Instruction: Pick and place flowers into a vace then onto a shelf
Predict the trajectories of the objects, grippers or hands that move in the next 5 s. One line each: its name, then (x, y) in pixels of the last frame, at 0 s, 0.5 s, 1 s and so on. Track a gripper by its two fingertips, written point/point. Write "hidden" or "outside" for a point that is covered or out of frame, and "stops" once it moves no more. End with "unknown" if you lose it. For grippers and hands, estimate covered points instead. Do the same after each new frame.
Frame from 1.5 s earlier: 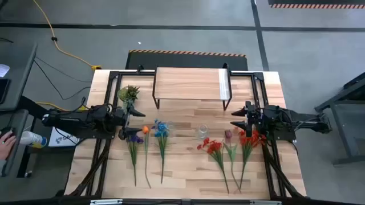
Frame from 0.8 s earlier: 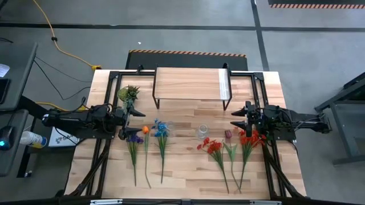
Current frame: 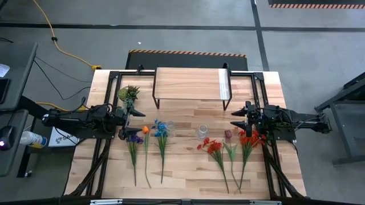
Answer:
robot's left gripper: (145, 116)/(141, 131) (145, 115)/(142, 130) (145, 116)/(142, 126) (144, 110)/(141, 115) (137, 100)/(131, 105) (135, 105)/(127, 110) (123, 97)/(110, 103) (114, 91)/(100, 99) (115, 91)/(102, 99) (116, 92)/(104, 100) (116, 91)/(105, 98)
robot's right gripper: (230, 122)/(231, 115) (230, 122)/(231, 115) (230, 122)/(231, 115) (231, 117)/(231, 109) (251, 105)/(248, 96) (261, 102)/(256, 93) (275, 99)/(268, 89) (277, 96)/(269, 84) (241, 116)/(230, 105) (221, 153)/(209, 140) (185, 172)/(179, 158)

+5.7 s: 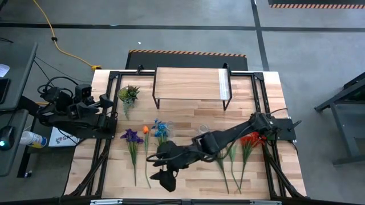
blue flower bunch: (162, 142) (162, 142) (162, 142) (162, 142) (162, 142) (162, 142) (162, 142) (161, 142) (154, 145) (150, 142) (146, 138)
robot's left gripper: (116, 104)/(99, 111) (115, 105)/(99, 112) (117, 106)/(101, 113) (118, 107)/(102, 114) (120, 109)/(107, 116) stops
robot's right gripper: (151, 177)/(154, 166) (158, 166)/(165, 158) (160, 166)/(168, 160) (160, 163)/(168, 158) (159, 162)/(166, 157) (158, 156)/(166, 152) (160, 155)/(168, 151) (161, 154)/(166, 151) (158, 154)/(158, 154) (157, 152)/(157, 152) (156, 149)/(156, 148)

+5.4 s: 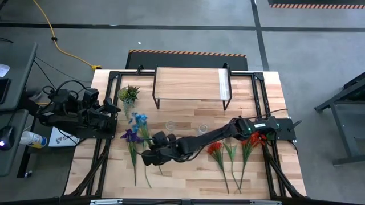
blue flower bunch: (144, 135) (139, 120) (141, 107) (164, 95) (185, 93) (196, 97) (184, 92) (197, 78) (210, 69) (199, 81) (177, 88)
robot's left gripper: (122, 110)/(110, 118) (122, 110)/(110, 118) (123, 111)/(112, 119) (124, 113)/(114, 120) (124, 111)/(115, 119) (124, 110)/(115, 118) (124, 110)/(115, 118) (124, 110)/(115, 118) (124, 109)/(115, 117) (133, 105)/(123, 115) (155, 115)/(145, 126)
robot's right gripper: (150, 145)/(150, 145) (146, 133)/(146, 133) (145, 120)/(145, 120) (166, 105)/(166, 105) (197, 109)/(197, 109) (197, 113)/(197, 112) (186, 109)/(186, 109) (204, 94)/(204, 94) (219, 84)/(219, 84) (209, 95)/(209, 95) (184, 105)/(184, 105)

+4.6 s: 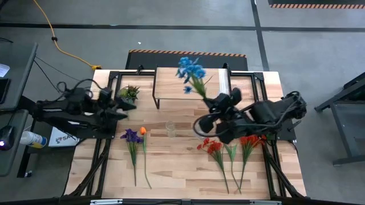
blue flower bunch: (196, 83) (172, 89) (163, 87) (159, 86) (156, 87) (153, 89) (153, 89) stops
robot's left gripper: (138, 108)/(129, 118) (155, 113)/(144, 125) (156, 111)/(145, 124) (159, 107)/(151, 121) (163, 108)/(156, 121) (164, 107)/(159, 120) (161, 104)/(156, 118) (159, 102)/(155, 116) (159, 105)/(153, 119) stops
robot's right gripper: (204, 98)/(205, 98) (178, 106)/(178, 106) (164, 106)/(164, 106) (158, 107)/(158, 107) (154, 108)/(154, 108) (153, 110)/(153, 110) stops

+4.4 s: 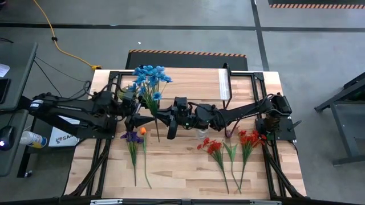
blue flower bunch: (152, 92) (152, 92) (151, 92) (151, 91) (151, 90) (151, 90) (152, 92) (153, 93) (140, 92) (127, 91) (114, 90)
robot's left gripper: (160, 106)/(154, 120) (161, 106)/(155, 120) (161, 110)/(153, 123) (160, 109)/(155, 121) (159, 111)/(156, 116) (157, 114)/(157, 115) (157, 114)/(157, 115) (157, 114)/(156, 114) (157, 112)/(156, 113) (150, 108)/(150, 109) (132, 115)/(130, 116)
robot's right gripper: (152, 112)/(152, 112) (152, 111)/(152, 111) (152, 110)/(152, 110) (152, 111)/(152, 111) (152, 110)/(152, 110) (152, 111)/(152, 111) (151, 115)/(152, 113) (155, 119)/(156, 113) (161, 121)/(163, 115) (173, 120)/(175, 115) (192, 112)/(195, 107)

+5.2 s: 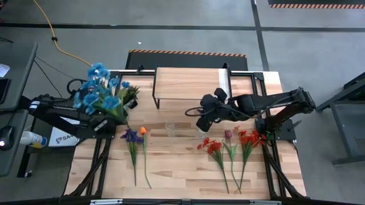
blue flower bunch: (108, 97) (101, 103) (156, 95) (161, 86) (155, 93) (153, 100) (158, 102) (163, 104) (169, 104) (172, 107) (173, 108)
robot's left gripper: (126, 123)/(125, 124) (126, 126)/(124, 127) (161, 116)/(160, 117) (165, 105)/(165, 106) (162, 110)/(162, 111) (157, 115)/(158, 116) (162, 117)/(162, 118) (166, 114)/(166, 115) (169, 115)/(169, 116) (170, 116)/(170, 117) (171, 119)/(171, 120)
robot's right gripper: (197, 110)/(200, 105) (199, 106)/(202, 100) (203, 102)/(206, 97) (217, 98)/(220, 93) (224, 98)/(227, 93) (221, 98)/(224, 93) stops

